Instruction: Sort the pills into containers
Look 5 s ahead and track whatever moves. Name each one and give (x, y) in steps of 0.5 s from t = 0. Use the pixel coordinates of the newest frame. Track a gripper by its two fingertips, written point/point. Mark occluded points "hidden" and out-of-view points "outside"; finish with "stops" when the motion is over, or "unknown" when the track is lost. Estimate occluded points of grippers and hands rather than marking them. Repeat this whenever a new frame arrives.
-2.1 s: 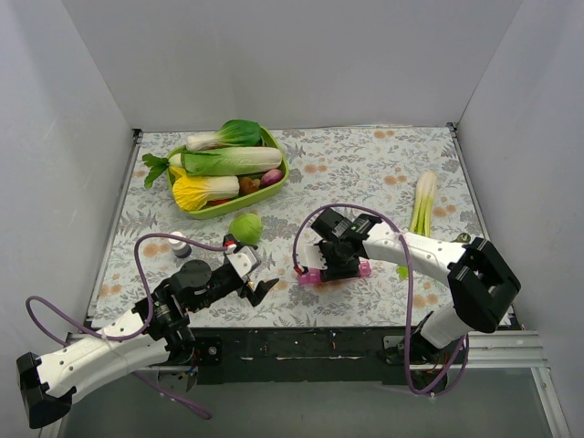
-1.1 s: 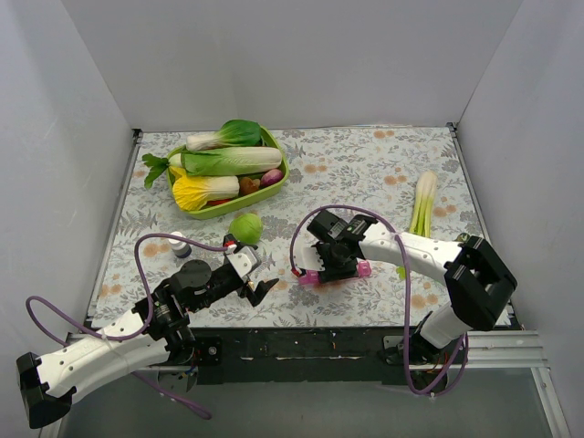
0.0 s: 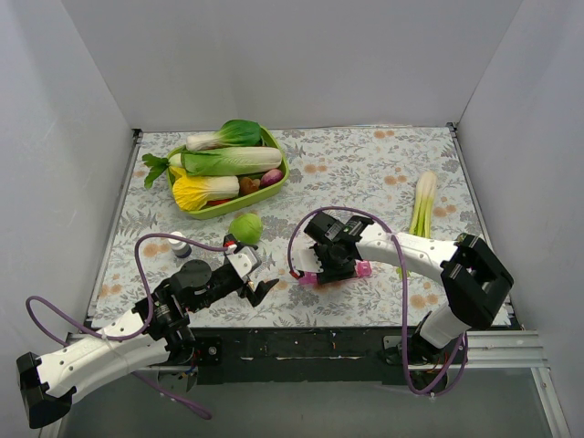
clear glass pill jar: hidden hidden hidden hidden (373, 189) (446, 125) (399, 169) (362, 228) (360, 227) (365, 179) (363, 189)
robot's left gripper: (258, 247)/(279, 278) (258, 248)/(279, 279) (258, 248)/(279, 279) (257, 247)/(278, 278) (248, 238)/(273, 266) (245, 231)/(271, 258) (241, 235)/(267, 262) (245, 239)/(270, 266) (246, 239)/(272, 268) (255, 235)/(280, 264) (255, 234)/(280, 263)
robot's right gripper: (343, 276)/(338, 259) (342, 276)/(337, 259) (343, 274)/(338, 257) (345, 268)/(343, 251) (374, 166)/(386, 149) (453, 98)/(458, 90) (387, 181)/(394, 156) (356, 255)/(353, 239) (353, 242)/(348, 237) (356, 129)/(358, 104) (339, 212)/(343, 192)

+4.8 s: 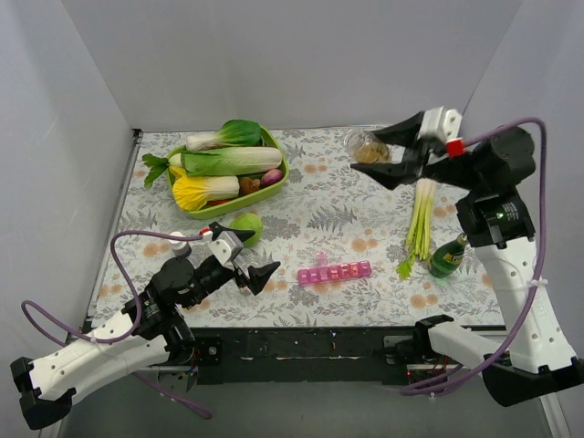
clear glass pill jar: (368, 149) (358, 235) (354, 259) hidden hidden hidden hidden hidden hidden hidden hidden
robot's left gripper: (255, 232)/(281, 261) (253, 237)/(278, 266) (256, 243)/(279, 272) stops
robot's right gripper: (351, 158)/(359, 132) (344, 248)/(347, 229) (349, 271)/(349, 252) (349, 282)/(348, 264) (348, 279)/(347, 262) (349, 280)/(347, 262) (348, 279)/(346, 261) (348, 278)/(346, 261) (348, 279)/(346, 261) (346, 280)/(343, 262) (344, 282)/(342, 265)

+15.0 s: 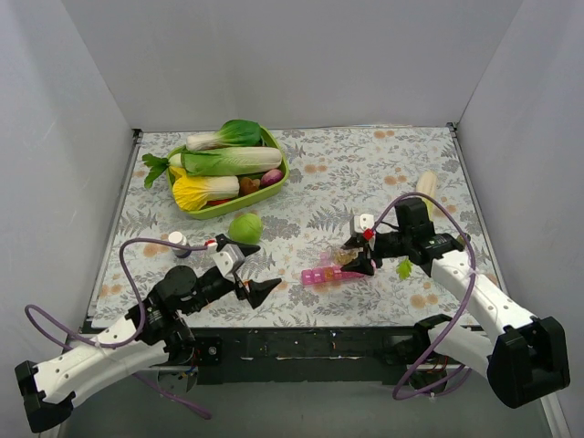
small gold jar lid: (246, 287) hidden (246, 287) (246, 287) (246, 287) (246, 287) (246, 287) (246, 287) hidden (258, 286) (298, 270)
robot's left gripper: (260, 247)/(282, 278) (270, 253)/(291, 279) (287, 251)/(305, 266) (317, 247)/(335, 252) (329, 250)/(338, 252) (297, 250)/(324, 257) (238, 279)/(272, 274) (232, 282)/(262, 276) (234, 289)/(257, 285) (242, 286)/(255, 284) (299, 267)/(306, 264)
robot's right gripper: (340, 267)/(340, 248) (336, 258)/(332, 238) (336, 268)/(332, 249) (335, 267)/(332, 248) (335, 268)/(332, 250) (335, 268)/(333, 249) (337, 270)/(336, 252) stops

